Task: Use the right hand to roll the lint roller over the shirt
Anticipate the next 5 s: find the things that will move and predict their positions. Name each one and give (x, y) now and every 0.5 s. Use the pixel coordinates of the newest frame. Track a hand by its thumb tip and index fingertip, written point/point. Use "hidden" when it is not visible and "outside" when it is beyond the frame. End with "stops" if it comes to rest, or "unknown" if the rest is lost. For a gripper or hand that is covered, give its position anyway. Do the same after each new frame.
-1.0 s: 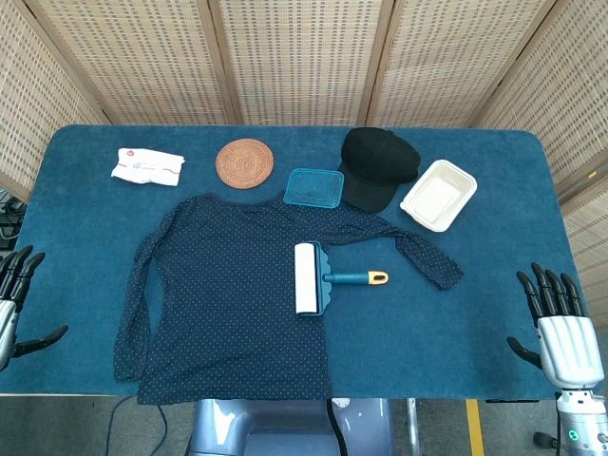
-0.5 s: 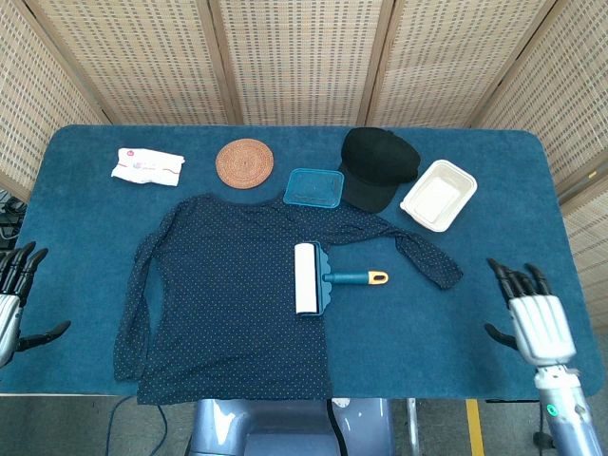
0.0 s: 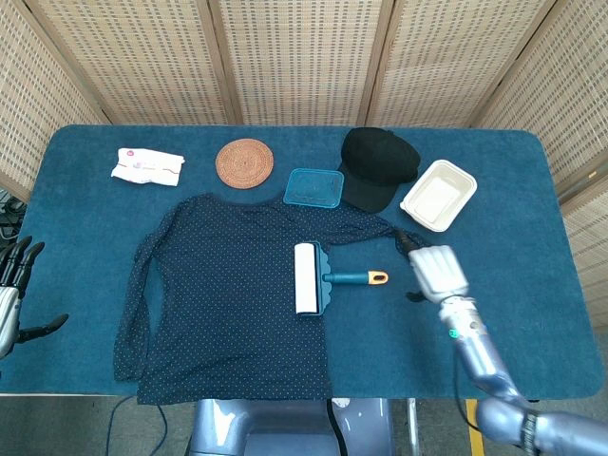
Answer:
teal lint roller: (329, 278) (329, 278) (329, 278) (329, 277) (320, 276) (293, 273) (257, 290) (279, 282) (315, 265) (295, 279) (245, 313)
right robot hand: (407, 294)/(394, 229) (349, 295)/(337, 250) (348, 291)/(339, 255) (349, 286)/(343, 263) (345, 281)/(338, 262) (314, 274)/(309, 259) (269, 288)/(264, 274) (289, 281)/(283, 267) (325, 264)/(317, 250) (304, 279)/(296, 264) (255, 313)/(246, 299)

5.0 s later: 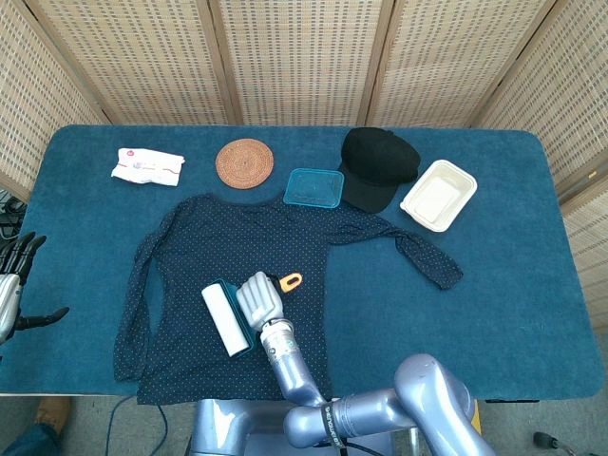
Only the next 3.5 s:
teal lint roller: (245, 313) (284, 281) (312, 269) (277, 295) (259, 307) (309, 279) (327, 274) (327, 273)
left robot hand: (69, 308)/(47, 236) (71, 308)/(48, 236) (70, 308)/(47, 236) (68, 308)/(44, 236) (67, 308)/(44, 236) (69, 309)/(47, 237) (71, 311)/(49, 238) (76, 318)/(55, 246)
right robot hand: (255, 313)/(246, 299) (291, 282)/(283, 268) (319, 270)/(312, 256) (285, 298)/(276, 284) (268, 311)/(259, 297) (318, 282)/(311, 267) (340, 277)/(332, 240) (370, 271)/(352, 214)

